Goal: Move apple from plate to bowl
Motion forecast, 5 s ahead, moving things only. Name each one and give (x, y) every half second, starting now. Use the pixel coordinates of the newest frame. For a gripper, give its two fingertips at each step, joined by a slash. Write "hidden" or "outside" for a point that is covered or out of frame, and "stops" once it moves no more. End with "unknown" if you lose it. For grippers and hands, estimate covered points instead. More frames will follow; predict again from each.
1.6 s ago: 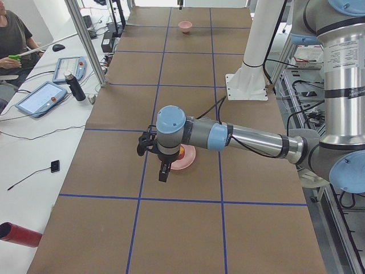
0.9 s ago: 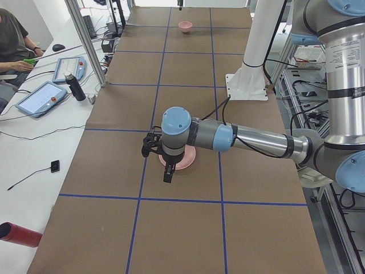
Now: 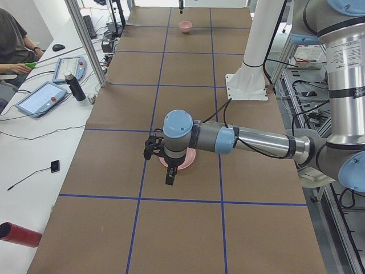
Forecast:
small pink bowl: (185, 27) (185, 27) (185, 27) (185, 27) (184, 27) (179, 34) (174, 43) (170, 54) (168, 69) (167, 75) (166, 80)
robot's left gripper: (170, 182)/(175, 163) (169, 181)/(174, 161) (169, 180)/(173, 160) (168, 178)/(172, 159) (168, 179)/(171, 159) (168, 179)/(171, 159) (168, 178)/(172, 159) (166, 175)/(169, 156) stops
robot's right gripper: (180, 15)/(179, 10) (181, 23)/(180, 19) (182, 26)/(180, 22) (182, 27)/(181, 24) (181, 26)/(181, 25) (179, 24)/(179, 24) (173, 32)/(173, 32) (172, 55)/(172, 55) (169, 67)/(169, 66) (167, 73)/(167, 72) (167, 76)/(167, 75)

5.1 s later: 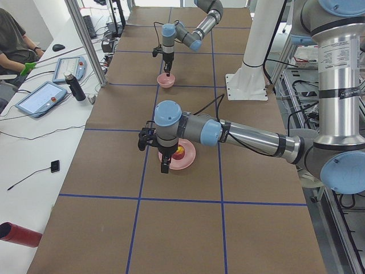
red-yellow apple: (178, 152) (178, 152) (178, 152) (178, 152) (178, 152) (178, 152) (178, 151) (178, 150) (178, 148) (175, 117) (172, 87)
robot's left gripper: (166, 171)/(169, 152) (164, 160)/(169, 143) (169, 156)/(173, 141) (175, 152)/(178, 138) (176, 154)/(178, 140) (175, 156)/(177, 143) (176, 158)/(178, 145) (177, 159)/(180, 146) (178, 154)/(180, 143) (175, 125)/(176, 115) (175, 89)/(174, 81)
robot's right gripper: (167, 76)/(167, 76) (167, 76)/(168, 74) (168, 66)/(171, 61) (169, 54)/(172, 50) (170, 49)/(174, 45) (172, 44)/(176, 40) (175, 40)/(179, 36) (176, 38)/(179, 34) (175, 35)/(179, 31) (175, 27)/(179, 23) (176, 21)/(179, 17)

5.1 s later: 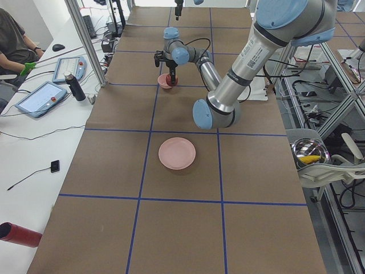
robot's left gripper: (173, 84)/(172, 76) (168, 75)/(167, 68) (166, 80)/(166, 73) (168, 83)/(167, 75) (169, 82)/(168, 74) (176, 87)/(175, 77) (175, 119)/(179, 106) (164, 161)/(172, 145) (161, 179)/(170, 162) (163, 183)/(171, 165) (164, 186)/(171, 167)
robot's right gripper: (177, 21)/(179, 17) (177, 21)/(179, 17) (176, 20)/(179, 17) (176, 20)/(179, 17) (176, 21)/(178, 17) (175, 19)/(178, 15) (174, 15)/(176, 12) (174, 11)/(176, 8) (176, 7)/(178, 3) stops

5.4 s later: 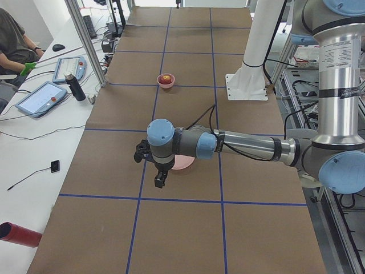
robot's left gripper: (162, 184)/(170, 166) (162, 184)/(170, 165) (163, 184)/(171, 165) (163, 183)/(171, 165) (163, 183)/(170, 165) (162, 182)/(170, 164) (162, 182)/(170, 164) (163, 183)/(170, 164) (161, 177)/(169, 158) (160, 175)/(168, 157) (156, 176)/(164, 158)

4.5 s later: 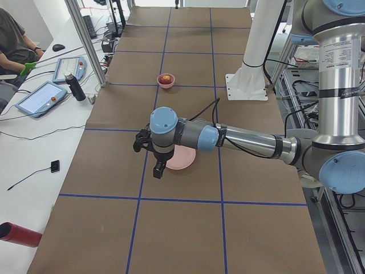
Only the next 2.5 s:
robot's left gripper: (160, 175)/(168, 157) (156, 176)/(163, 158) (154, 174)/(161, 156) (154, 173)/(161, 155) (154, 171)/(161, 152) (155, 170)/(161, 151)

